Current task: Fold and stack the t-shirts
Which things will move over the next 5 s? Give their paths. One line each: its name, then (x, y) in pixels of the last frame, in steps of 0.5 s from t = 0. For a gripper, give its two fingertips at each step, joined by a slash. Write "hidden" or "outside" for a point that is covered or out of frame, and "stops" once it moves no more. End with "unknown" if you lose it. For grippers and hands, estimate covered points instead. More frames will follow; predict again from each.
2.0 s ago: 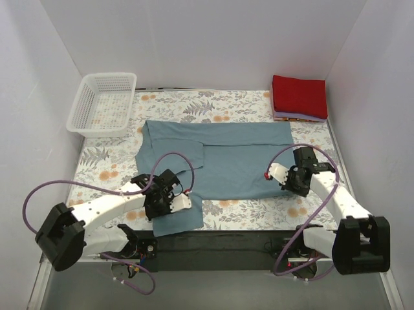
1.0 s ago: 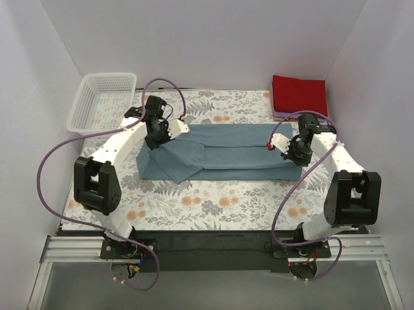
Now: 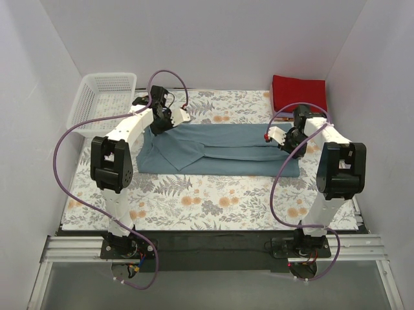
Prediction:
blue-grey t-shirt: (219, 150) (219, 149) (219, 148) (219, 148) (219, 148) (219, 149) (223, 161) stops
robot's left gripper: (159, 132)/(160, 134) (156, 133)/(157, 134) (156, 135)/(157, 136) (153, 136)/(156, 141) (141, 150)/(148, 152) (147, 168)/(149, 169) (144, 178)/(148, 180) (176, 167)/(183, 173) (186, 172)/(191, 177) (190, 170)/(191, 172) (196, 154)/(198, 155)
robot's right gripper: (295, 158)/(295, 158) (296, 155)/(296, 155) (295, 152)/(295, 152) (293, 154)/(297, 143) (291, 158)/(295, 152) (288, 170)/(291, 167) (293, 185)/(296, 181) (268, 169)/(271, 166) (268, 175)/(271, 173) stops

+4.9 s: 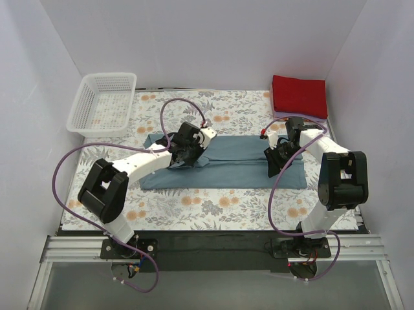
robot's left gripper: (196, 159)/(197, 160) (199, 149)/(200, 150) (204, 144)/(209, 148) (163, 133)/(172, 135) (157, 166)/(165, 164) (163, 167)/(168, 165) (167, 154)/(168, 153) (171, 144)/(172, 143) (171, 140)/(172, 140) (171, 135)/(172, 134) (173, 134)/(174, 134)
robot's right gripper: (269, 176)/(272, 173) (269, 176)/(272, 174) (268, 177)/(272, 174) (250, 152)/(255, 146) (209, 152)/(213, 139) (200, 156)/(203, 142) (203, 145)/(203, 145) (207, 149)/(211, 136) (198, 150)/(200, 140) (201, 147)/(201, 147) (207, 145)/(207, 145)

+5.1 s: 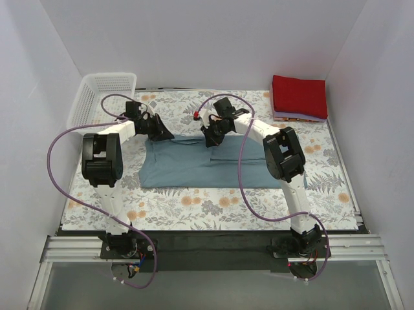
robot's left gripper: (173, 137)/(174, 137) (175, 153)/(176, 152) (173, 155)/(176, 153) (167, 142)/(172, 144) (170, 139)/(171, 148) (177, 146)/(175, 155) (177, 148)/(175, 156) (181, 151)/(181, 153) (187, 147)/(187, 148) (192, 150)/(192, 154) (184, 132)/(191, 141)
robot's right gripper: (207, 145)/(207, 145) (207, 146)/(207, 146) (208, 147)/(208, 146) (206, 148)/(212, 140) (206, 148)/(211, 139) (206, 146)/(211, 137) (206, 143)/(209, 136) (207, 141)/(209, 137) (209, 139)/(209, 139) (209, 140)/(212, 137) (227, 124)/(233, 118)

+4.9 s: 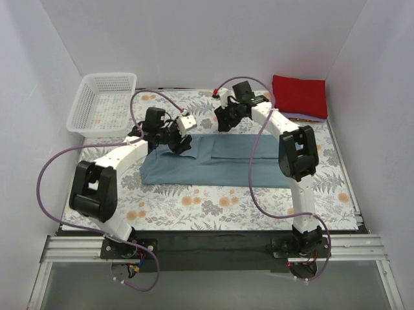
blue-grey t-shirt: (223, 160) (223, 160) (226, 165) (229, 169) (229, 169) (228, 164) (214, 152) stops
robot's left gripper: (186, 137)/(191, 148) (182, 150)/(186, 150) (181, 167)/(186, 167) (184, 115)/(190, 116) (195, 130)/(198, 131) (197, 146)/(199, 146) (189, 131)/(196, 132) (177, 107)/(190, 125) (185, 202)/(183, 217) (187, 207)/(185, 218) (192, 209)/(191, 211)
robot's right gripper: (219, 130)/(225, 124) (243, 136)/(247, 132) (268, 170)/(271, 167) (232, 200)/(233, 196) (242, 182)/(243, 180) (241, 195)/(243, 193) (222, 166)/(225, 162) (235, 130)/(244, 105) (240, 208)/(236, 197) (243, 218)/(239, 208) (235, 208)/(235, 208)

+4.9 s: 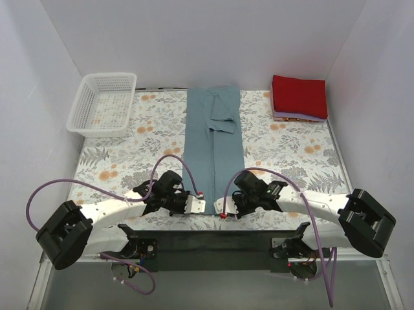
blue-grey t-shirt: (213, 152) (212, 154) (213, 145) (212, 138) stops
robot's left gripper: (191, 208)/(190, 212) (197, 216)/(196, 218) (194, 164)/(194, 166) (191, 137)/(192, 139) (190, 139)/(191, 141) (179, 110)/(188, 120) (204, 172)/(213, 170) (193, 180)/(199, 173) (179, 160)/(187, 162) (189, 172)/(190, 178) (188, 172)/(189, 178)
robot's right gripper: (235, 209)/(235, 208) (233, 214)/(233, 214) (232, 167)/(232, 167) (230, 140)/(230, 140) (229, 141)/(229, 141) (229, 118)/(233, 102) (216, 167)/(223, 161) (225, 178)/(231, 179) (238, 167)/(244, 160) (236, 173)/(237, 164) (239, 180)/(240, 169)

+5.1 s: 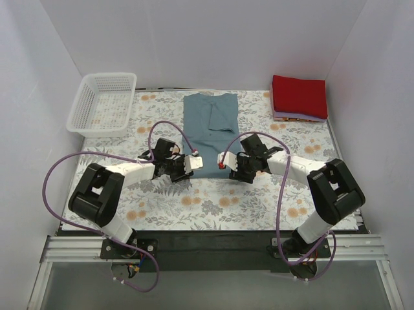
blue-grey t-shirt: (212, 136) (212, 136) (212, 136) (211, 130) (209, 167) (209, 179) (209, 176) (207, 177) (205, 178) (204, 180) (204, 185)
robot's left gripper: (189, 172)/(190, 178) (187, 173)/(188, 181) (186, 175)/(186, 177) (186, 149)/(186, 151) (177, 164)/(178, 166) (182, 148)/(183, 150) (183, 149)/(183, 150) (181, 150)/(182, 151) (174, 154)/(175, 155) (175, 157)/(176, 158) (179, 151)/(181, 159)
robot's right gripper: (240, 181)/(240, 169) (238, 175)/(238, 175) (239, 174)/(239, 174) (239, 151)/(239, 151) (244, 174)/(244, 174) (243, 160)/(243, 160) (235, 153)/(235, 153) (235, 158)/(235, 158) (226, 154)/(226, 154) (228, 160)/(228, 160) (230, 161)/(233, 156)

